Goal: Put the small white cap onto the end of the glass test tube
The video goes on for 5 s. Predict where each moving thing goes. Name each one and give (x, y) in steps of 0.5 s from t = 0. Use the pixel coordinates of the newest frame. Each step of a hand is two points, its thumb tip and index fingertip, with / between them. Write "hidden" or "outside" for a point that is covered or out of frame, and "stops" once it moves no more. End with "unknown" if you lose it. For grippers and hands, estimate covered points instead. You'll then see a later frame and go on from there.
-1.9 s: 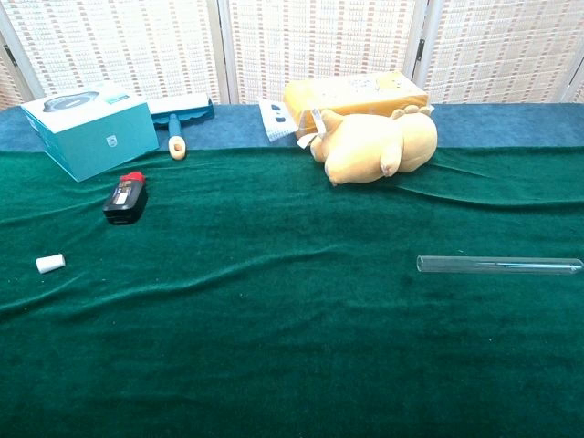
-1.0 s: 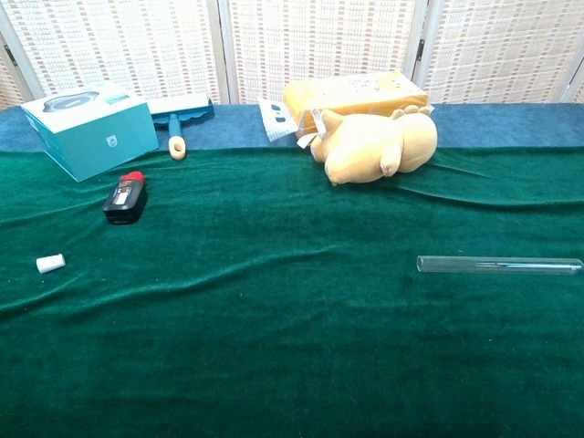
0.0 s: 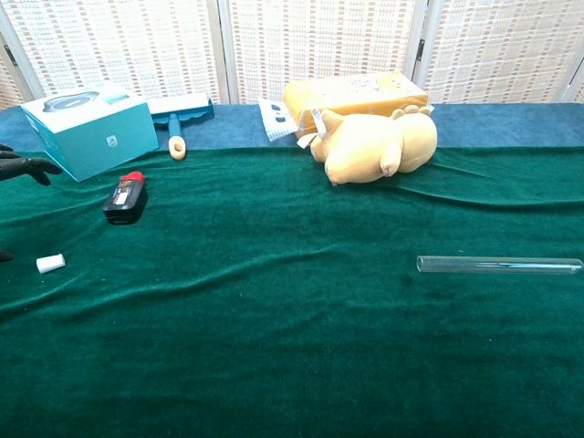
small white cap: (51, 264) (52, 264) (64, 260) (82, 252) stops
left robot hand: (12, 257)/(48, 184) (32, 263)/(67, 191) (52, 261)/(86, 189) (76, 242)/(107, 179) (75, 244)/(109, 178) (51, 225)/(80, 170) (68, 252)/(90, 217) (73, 259)/(90, 234) (76, 259)/(90, 242) stops

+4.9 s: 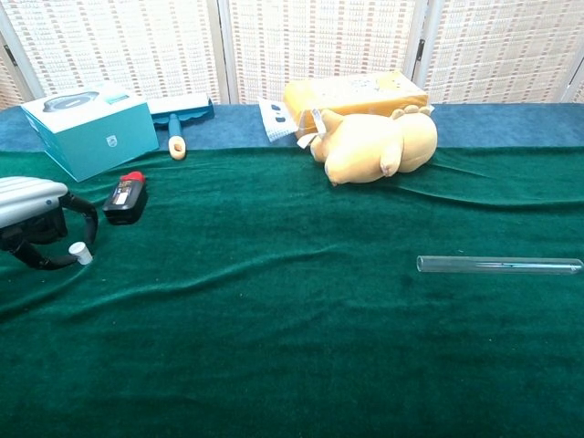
small white cap: (81, 253) (82, 246) (73, 228) (68, 237) (63, 245) (61, 250) (61, 252) (59, 253) (57, 254) (59, 245) (66, 192)
glass test tube: (500, 266) (500, 266) (500, 266) (500, 266) (500, 266) (500, 266) (500, 266) (500, 266) (497, 262) (493, 252) (448, 224)
left robot hand: (78, 257)/(89, 245) (78, 249)/(88, 239) (70, 231)/(79, 220) (63, 240)/(73, 229) (59, 249)/(69, 237) (58, 254)/(68, 242) (57, 255)/(67, 244) (55, 256)/(65, 245) (54, 258)/(64, 246) (55, 248)/(65, 236) (60, 194)/(70, 181)
right robot hand: outside outside outside (582, 255)/(562, 225) (549, 266)/(530, 241) (520, 275)/(504, 253) (512, 276)/(499, 257) (506, 275)/(494, 257) (502, 272)/(491, 256) (497, 261)/(488, 247) (454, 235)/(447, 218)

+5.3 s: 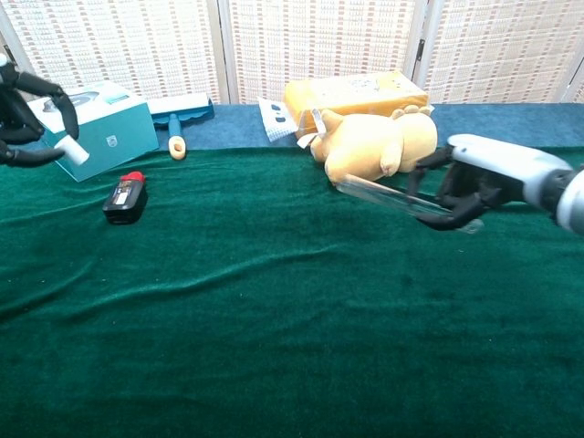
small white cap: (72, 151) (130, 103) (182, 95) (207, 91) (216, 91) (220, 94) (222, 98) (224, 106) (240, 133) (326, 214) (338, 251)
glass test tube: (409, 204) (336, 190) (303, 174) (290, 165) (287, 162) (284, 161) (282, 161) (283, 162) (305, 168) (393, 219) (402, 242)
left robot hand: (65, 152)/(74, 139) (121, 105)/(131, 90) (172, 97)/(183, 80) (197, 93)/(206, 75) (206, 94)/(215, 75) (210, 98)/(219, 79) (214, 103)/(222, 85) (219, 111)/(227, 94) (208, 160)/(240, 50) (154, 170)/(182, 62) (145, 168)/(168, 62)
right robot hand: (417, 216)/(412, 197) (344, 205)/(340, 191) (312, 192)/(309, 179) (300, 184)/(297, 171) (297, 181)/(294, 168) (294, 180)/(290, 167) (292, 180)/(288, 167) (291, 181)/(288, 168) (316, 186)/(313, 173) (403, 230)/(397, 215) (412, 250)/(405, 236)

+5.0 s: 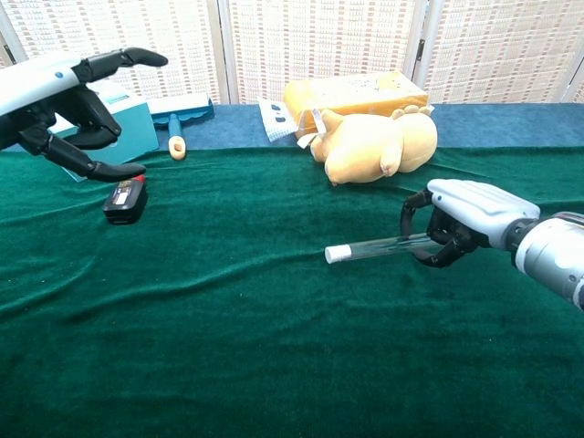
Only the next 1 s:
left robot hand: (145, 168)/(167, 62) (111, 174)/(133, 81) outside
right robot hand: (412, 251)/(405, 237) (450, 202)/(429, 204) outside

